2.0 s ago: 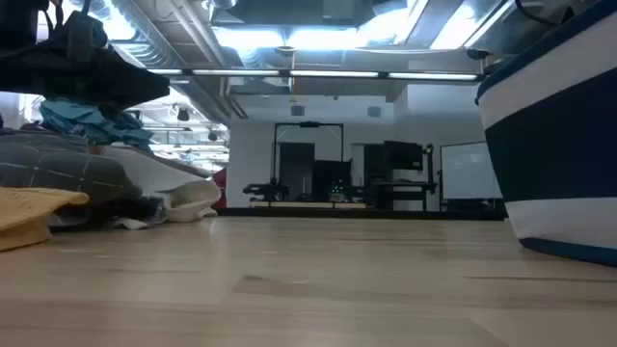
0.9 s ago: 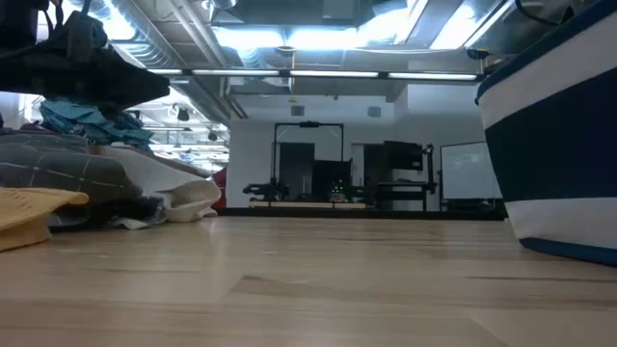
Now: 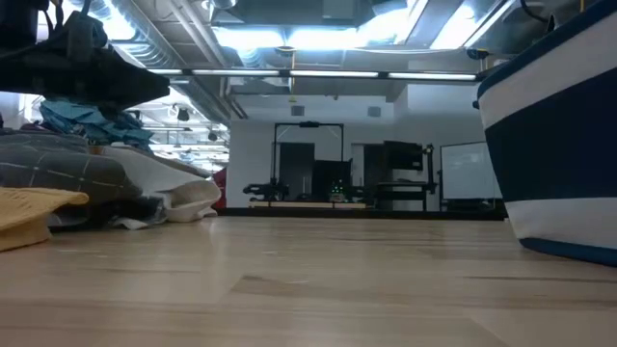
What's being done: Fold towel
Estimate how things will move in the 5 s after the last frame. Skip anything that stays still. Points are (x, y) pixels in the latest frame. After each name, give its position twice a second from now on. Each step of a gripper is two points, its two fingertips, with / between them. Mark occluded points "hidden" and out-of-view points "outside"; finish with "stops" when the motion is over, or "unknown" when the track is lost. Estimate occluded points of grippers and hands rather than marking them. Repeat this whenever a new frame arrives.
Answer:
cream checked towel: (162, 187) (162, 187) (162, 187) (162, 187) (162, 187) (162, 187) (162, 187) (164, 187) (169, 183) (173, 175) (176, 166)
robot's left gripper: (171, 93)/(170, 87) (171, 76)/(170, 67) (148, 23)/(152, 15) (120, 71)/(126, 61) (94, 117)/(104, 107) (99, 133)/(110, 125) (99, 152)/(112, 148) (114, 156)/(127, 152) (163, 136)/(164, 136) (192, 108)/(192, 108) (205, 85)/(206, 85)
robot's right gripper: (472, 84)/(470, 110) (470, 85)/(471, 110) (473, 67)/(471, 94) (474, 27)/(469, 56) (421, 25)/(424, 48) (362, 28)/(367, 45) (350, 19)/(357, 35) (350, 18)/(357, 35) (345, 30)/(352, 46) (304, 64)/(314, 77) (271, 67)/(282, 82)

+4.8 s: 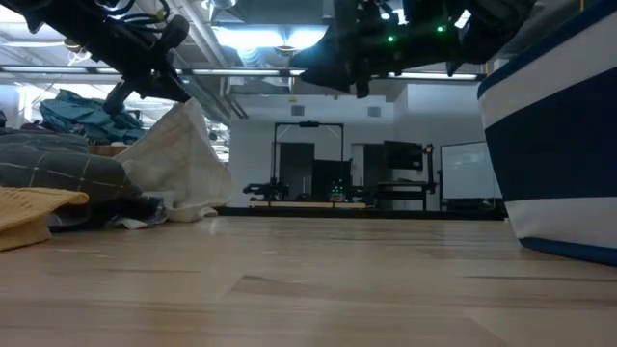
cream checked towel: (175, 171) (177, 160) (179, 149) (176, 142) (178, 138) (194, 137) (202, 136) (207, 135) (210, 134) (216, 132) (229, 141)
robot's left gripper: (197, 100)/(198, 100) (214, 55)/(214, 55) (204, 16)/(204, 16) outside outside outside outside outside outside outside (260, 3)/outside
robot's right gripper: (286, 63)/(296, 78) (267, 82)/(281, 93) (266, 79)/(280, 94) (263, 70)/(278, 91) (254, 32)/(270, 55) outside/(269, 12) outside/(277, 13) outside/(273, 2) outside outside outside

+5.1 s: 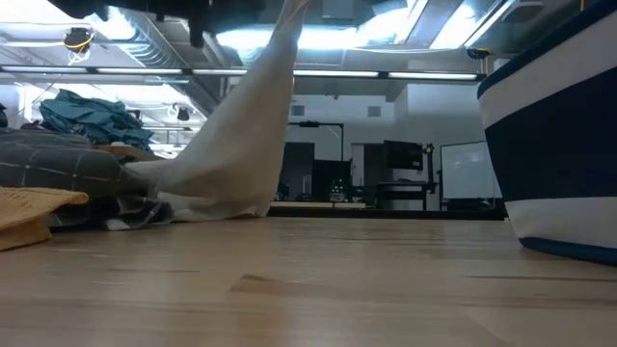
cream checked towel: (231, 143) (236, 143) (239, 143) (242, 143) (243, 142) (243, 142) (261, 141) (291, 140) (325, 141) (354, 143) (354, 143)
robot's left gripper: (261, 18)/(265, 8) (240, 87)/(245, 86) (214, 122)/(216, 124) (202, 133)/(204, 136) (200, 157)/(203, 163) (192, 148)/(198, 156) (195, 145)/(195, 146) (232, 24)/(232, 24) (245, 45)/(246, 45) (267, 120)/(274, 120) (289, 153)/(296, 151)

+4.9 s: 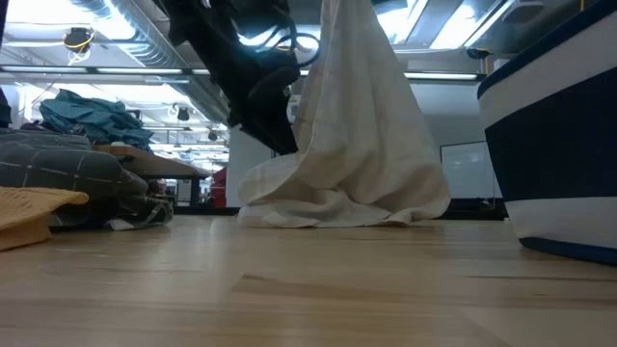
cream checked towel: (354, 143) (354, 143) (354, 143) (354, 143) (352, 143) (352, 143) (325, 134) (301, 114) (330, 89) (322, 79) (306, 73)
robot's left gripper: (288, 153)/(295, 152) (288, 150)/(297, 149) (274, 160)/(282, 159) (280, 170)/(289, 170) (298, 181)/(307, 180) (298, 183)/(298, 183) (278, 99)/(278, 99) (239, 5)/(239, 5) outside outside outside

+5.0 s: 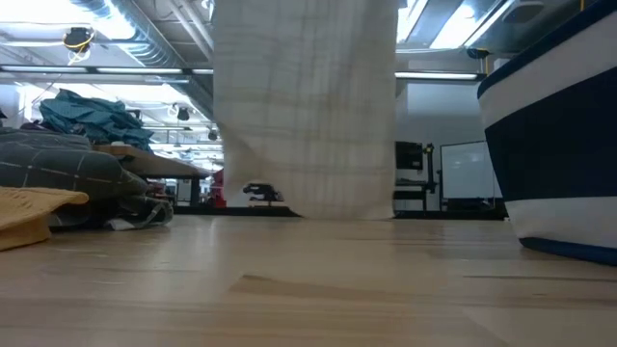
cream checked towel: (306, 73) (335, 81) (335, 89) (323, 90) (311, 92) (314, 100) (320, 109) (324, 119) (319, 135) (313, 157) (311, 174)
robot's left gripper: outside outside outside outside outside outside outside outside (181, 11)/(181, 11) (183, 52)/(183, 52) (192, 92)/(192, 92)
robot's right gripper: outside outside outside outside outside outside outside outside (421, 11)/(421, 11) (414, 51)/(414, 51) (409, 89)/(409, 88)

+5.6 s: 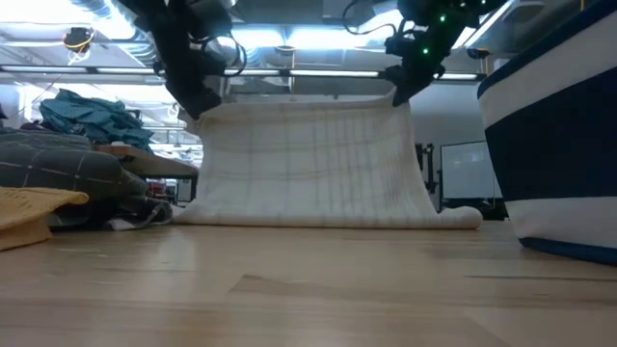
cream checked towel: (311, 182) (314, 182) (314, 177) (311, 182) (309, 189) (306, 194) (303, 195) (306, 210) stops
robot's left gripper: (197, 117)/(197, 117) (213, 110)/(213, 110) (217, 95)/(217, 95) (214, 104)/(214, 104) (204, 141)/(204, 141) (189, 153)/(189, 153) (172, 158)/(172, 158) (166, 161)/(166, 162) (192, 159)/(192, 159) (242, 152)/(246, 152) (260, 190)/(266, 189)
robot's right gripper: (397, 107)/(397, 107) (398, 106)/(398, 106) (398, 96)/(398, 96) (395, 103)/(395, 103) (393, 132)/(393, 132) (404, 149)/(404, 149) (403, 148)/(403, 148) (416, 151)/(418, 152) (411, 154)/(412, 156) (386, 184)/(388, 183) (393, 184)/(396, 183)

